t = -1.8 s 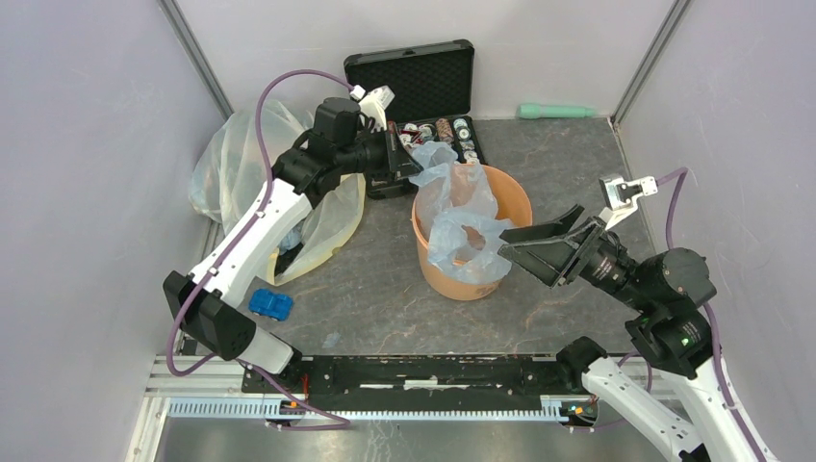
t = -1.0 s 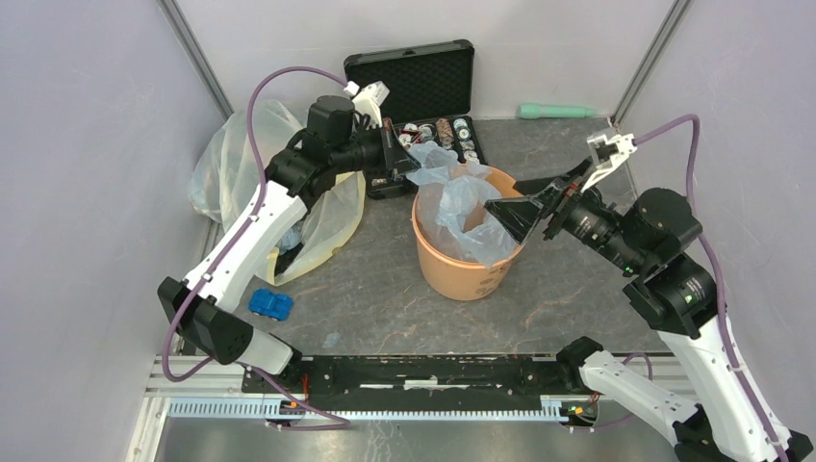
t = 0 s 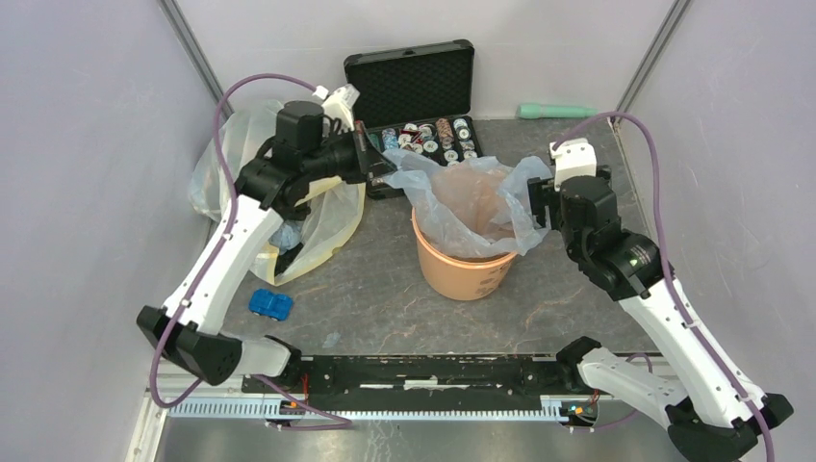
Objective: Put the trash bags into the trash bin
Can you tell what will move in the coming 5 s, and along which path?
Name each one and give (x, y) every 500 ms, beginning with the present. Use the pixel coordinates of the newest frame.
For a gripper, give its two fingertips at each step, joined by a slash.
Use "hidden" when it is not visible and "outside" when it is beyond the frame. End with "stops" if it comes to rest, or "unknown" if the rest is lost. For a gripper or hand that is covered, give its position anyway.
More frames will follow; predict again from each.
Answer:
robot's left gripper: (396, 168)/(396, 168) (390, 186)/(390, 186) (395, 182)/(395, 182) (395, 179)/(395, 179) (395, 178)/(395, 178) (396, 178)/(396, 178) (392, 181)/(392, 181) (376, 196)/(376, 196) (380, 200)/(380, 200) (379, 194)/(379, 194) (373, 193)/(373, 193)
robot's right gripper: (544, 198)/(587, 191) (558, 185)/(608, 181) (519, 191)/(561, 164) (504, 212)/(529, 181) (494, 227)/(513, 198) (495, 213)/(501, 204) (563, 199)/(563, 199) (574, 231)/(576, 231) (561, 207)/(610, 195) (530, 177)/(578, 160) (579, 182)/(606, 176)

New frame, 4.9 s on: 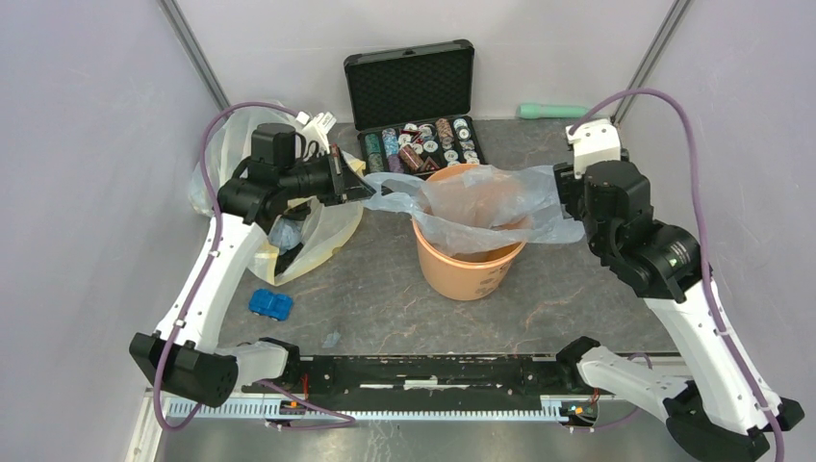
robot's left gripper: (375, 193)/(375, 193) (375, 195)/(375, 195) (380, 201)/(380, 201) (390, 234)/(390, 234) (373, 216)/(383, 214) (345, 221)/(362, 212) (347, 230)/(354, 208) (384, 238)/(392, 222) (380, 227)/(389, 208) (387, 218)/(387, 218) (387, 240)/(387, 240)
robot's right gripper: (572, 184)/(604, 177) (560, 170)/(560, 170) (563, 171)/(563, 171) (552, 209)/(552, 209) (559, 193)/(595, 191) (566, 191)/(609, 200) (552, 197)/(582, 219) (552, 213)/(566, 228) (550, 219)/(558, 227) (555, 227)/(555, 227) (554, 246)/(554, 246)

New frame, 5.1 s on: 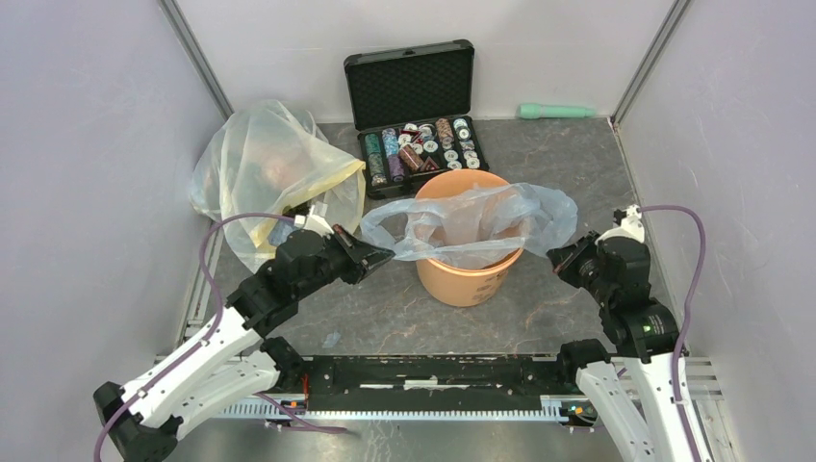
translucent blue trash bag: (472, 223) (472, 227) (469, 233) (465, 241) (466, 244) (466, 244) (465, 243) (461, 237) stops
robot's left gripper: (392, 251)/(392, 251) (407, 263)/(407, 263) (406, 267)/(406, 267) (395, 260)/(395, 260) (370, 255)/(385, 246) (360, 233)/(380, 233) (373, 218)/(386, 219) (380, 204)/(380, 204) (385, 219)/(388, 219) (392, 223)/(392, 223) (393, 236)/(393, 236)
robot's right gripper: (551, 251)/(551, 251) (539, 261)/(539, 261) (541, 262)/(541, 262) (543, 257)/(556, 261) (542, 231)/(576, 231) (529, 218)/(557, 208) (522, 213)/(523, 212) (520, 202)/(520, 202) (517, 207)/(517, 207) (518, 216)/(518, 216) (518, 222)/(518, 222)

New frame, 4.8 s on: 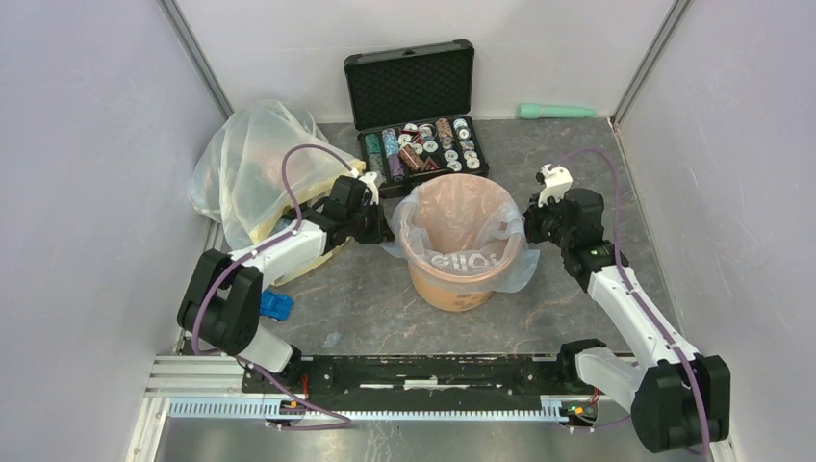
robot's left gripper: (393, 237)/(393, 237) (393, 244)/(393, 244) (397, 242)/(397, 242) (397, 242)/(397, 242) (397, 247)/(397, 247) (401, 252)/(401, 252) stops
robot's right gripper: (520, 218)/(520, 218) (511, 228)/(519, 226) (530, 221)/(551, 218) (524, 255)/(546, 252) (518, 269)/(534, 270) (510, 281)/(522, 283) (537, 244)/(561, 249) (517, 268)/(539, 272) (523, 274)/(536, 278) (526, 254)/(552, 258) (510, 268)/(533, 273)

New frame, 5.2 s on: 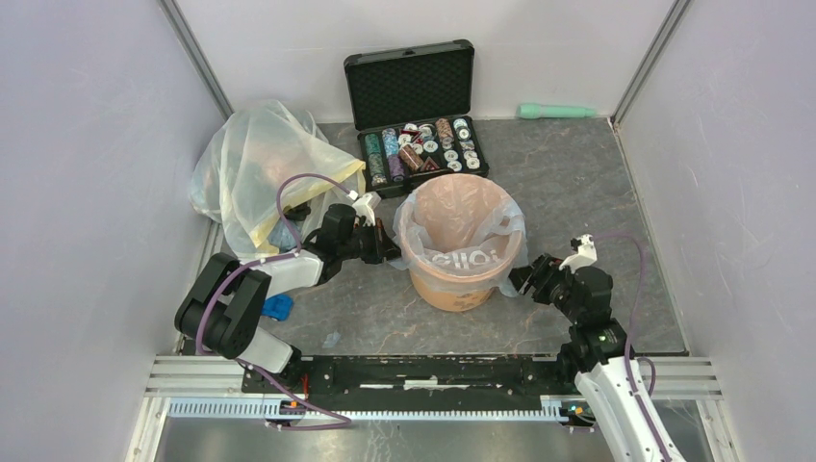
robot's right gripper: (508, 271)/(526, 276) (511, 272)/(526, 278) (517, 265)/(545, 274) (562, 220)/(577, 219) (499, 211)/(499, 211) (445, 227)/(445, 227) (459, 252)/(459, 252) (471, 268)/(471, 268) (469, 273)/(469, 273) (472, 278)/(472, 278) (460, 291)/(480, 265)

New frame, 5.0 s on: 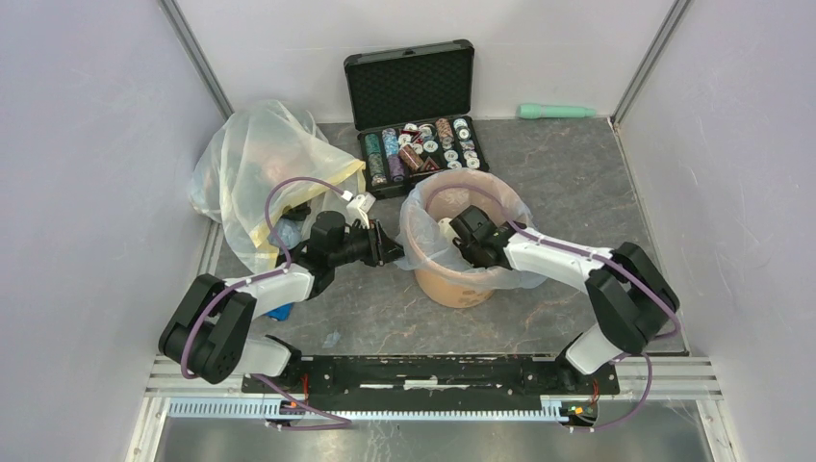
translucent blue trash bag: (467, 232) (468, 234) (471, 235) (472, 236) (473, 236) (473, 236) (480, 231) (500, 215) (484, 209) (473, 212) (473, 212)
orange trash bin: (464, 237) (466, 240) (467, 242) (468, 243) (468, 243) (468, 243) (474, 237) (495, 218) (478, 212) (467, 216) (467, 216)
robot's left gripper: (403, 250)/(407, 251) (404, 250)/(408, 251) (404, 251)/(407, 251) (405, 253)/(407, 254) (396, 244)/(402, 245) (380, 238)/(388, 239) (378, 238)/(387, 239) stops
robot's right gripper: (460, 291)/(480, 265) (465, 287)/(473, 277) (464, 270)/(467, 266) (466, 252)/(468, 249) (477, 221)/(504, 201) (506, 205)/(537, 189) (509, 204)/(512, 203) (546, 190)/(548, 190) (513, 185)/(519, 183) (528, 174)/(570, 169) (583, 215)/(622, 229)

